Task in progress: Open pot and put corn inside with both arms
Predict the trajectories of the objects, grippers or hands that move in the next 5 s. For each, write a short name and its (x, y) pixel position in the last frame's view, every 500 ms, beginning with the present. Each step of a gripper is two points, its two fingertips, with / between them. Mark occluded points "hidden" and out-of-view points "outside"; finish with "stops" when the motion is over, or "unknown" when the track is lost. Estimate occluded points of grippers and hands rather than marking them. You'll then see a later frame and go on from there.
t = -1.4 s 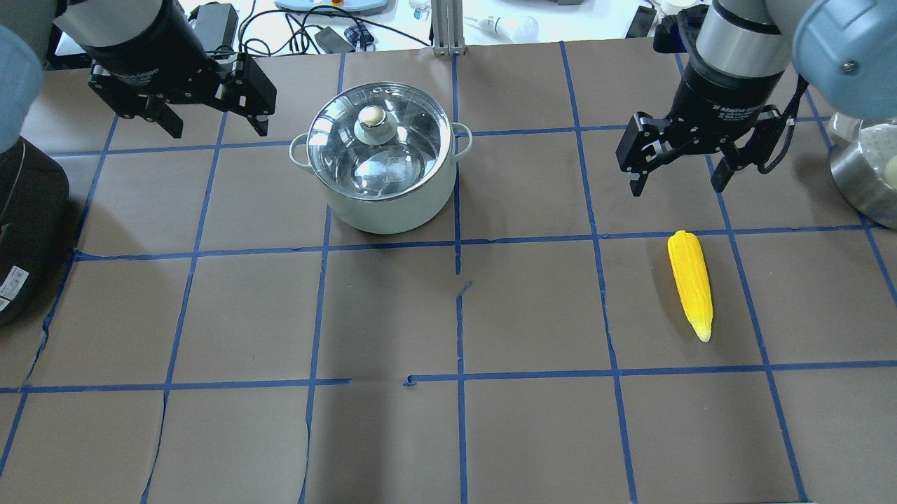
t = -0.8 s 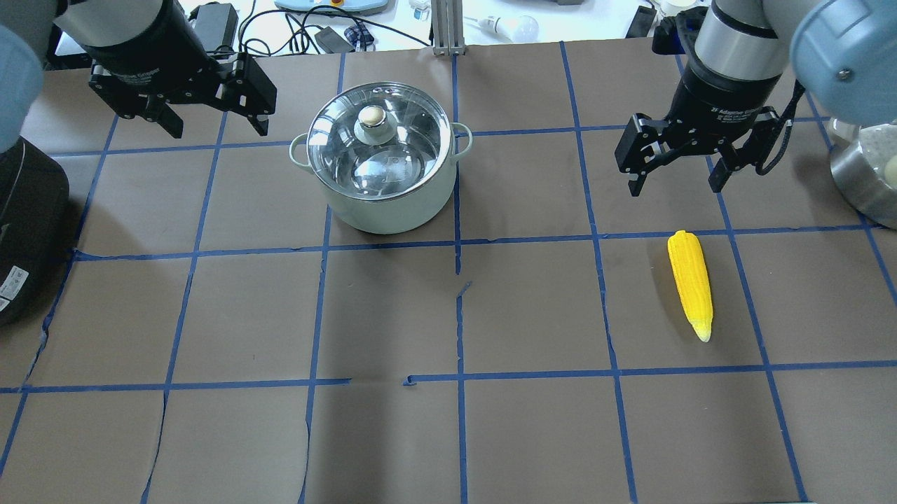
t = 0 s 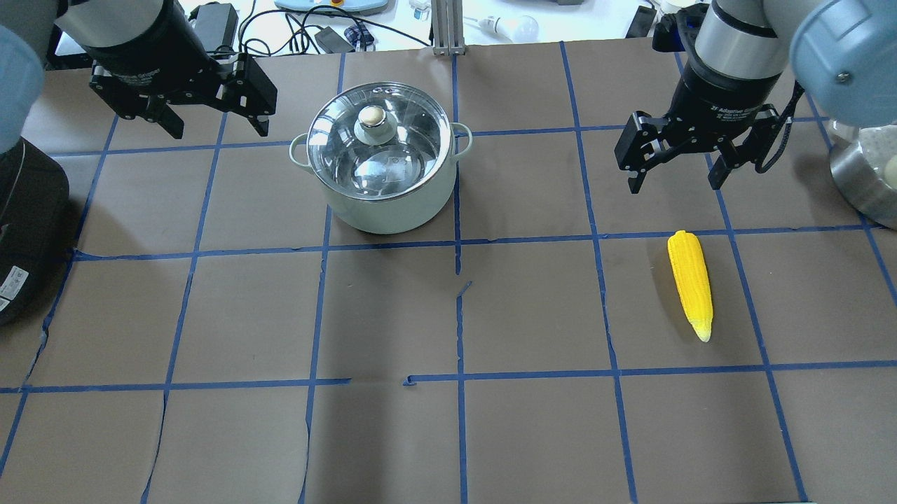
robot's left gripper: (185, 133)/(263, 130) (185, 133)/(263, 130) (185, 133)/(263, 130) (186, 134)/(264, 131) (187, 134)/(264, 132) (187, 135)/(264, 132) (189, 130)/(267, 127) (272, 95)/(339, 83) (339, 99)/(396, 90) (352, 113)/(405, 108) (354, 119)/(402, 115)
robot's right gripper: (635, 188)/(709, 185) (635, 187)/(709, 184) (636, 183)/(711, 181) (640, 183)/(715, 180) (642, 186)/(717, 182) (641, 192)/(716, 187) (658, 197)/(734, 191) (668, 194)/(741, 192) (687, 226)/(753, 230) (673, 255)/(732, 258) (669, 270)/(724, 273)

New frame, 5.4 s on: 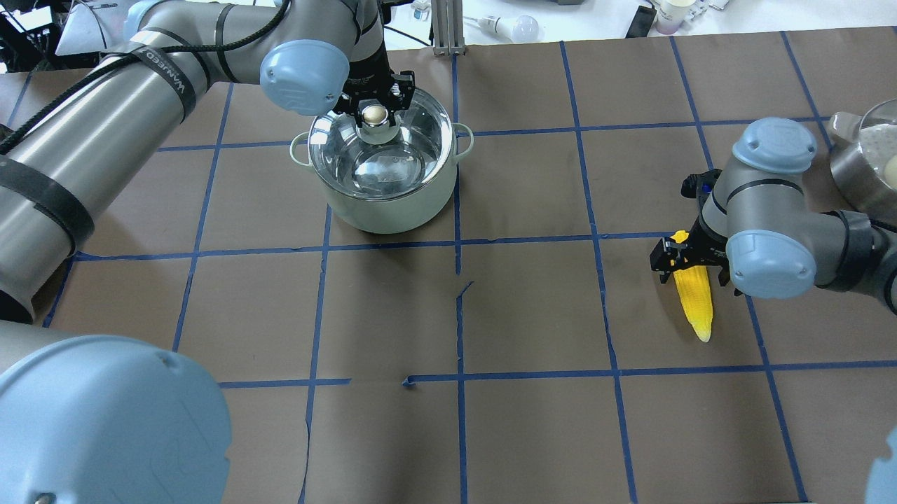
glass pot lid: (380, 140) (328, 137) (276, 134) (224, 130) (182, 174) (172, 216) (181, 239) (184, 244) (188, 249) stops
yellow corn cob: (691, 284) (692, 254) (693, 225) (694, 195) (604, 147) (517, 125) (452, 125) (413, 121) (391, 119) (389, 125) (384, 144)
robot's left gripper: (360, 125)/(389, 122) (337, 112)/(366, 110) (260, 96)/(291, 93) (178, 126)/(209, 125) (141, 178)/(170, 176) (148, 211)/(175, 209) (160, 225)/(186, 224) (163, 231)/(189, 229) (163, 234)/(192, 232) (158, 231)/(194, 229) (144, 214)/(186, 212)
robot's right gripper: (666, 282)/(717, 284) (681, 287)/(707, 289) (694, 244)/(714, 246) (662, 175)/(684, 178) (554, 119)/(576, 123) (482, 117)/(503, 120) (452, 112)/(472, 116) (403, 116)/(423, 119) (385, 108)/(404, 111) (385, 117)/(404, 119) (369, 105)/(418, 112)

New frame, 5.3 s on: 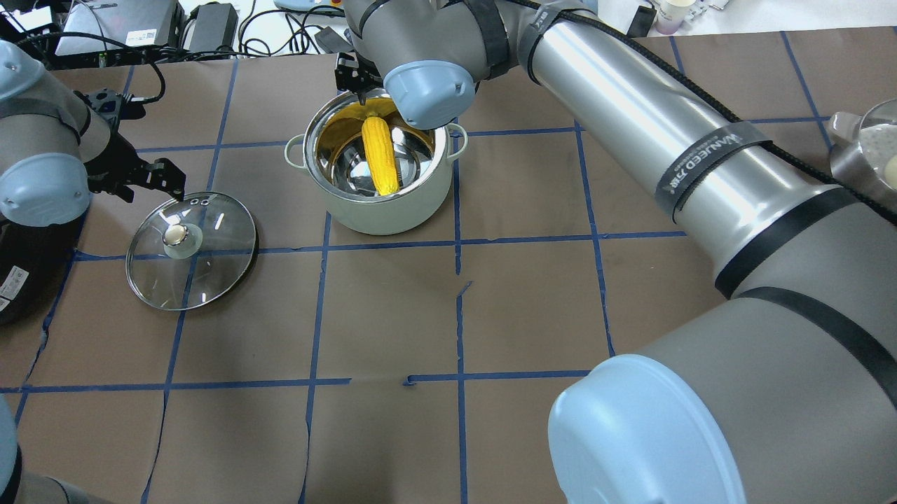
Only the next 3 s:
robot's left gripper: (135, 197)/(181, 196) (148, 148)/(204, 143) (171, 126)/(241, 117) (179, 133)/(257, 125) (175, 146)/(255, 138) stops
robot's right gripper: (369, 101)/(423, 109) (396, 94)/(454, 100) (453, 89)/(512, 94) (541, 97)/(606, 102) (602, 142)/(670, 143) (624, 156)/(699, 155) (630, 162)/(707, 161)

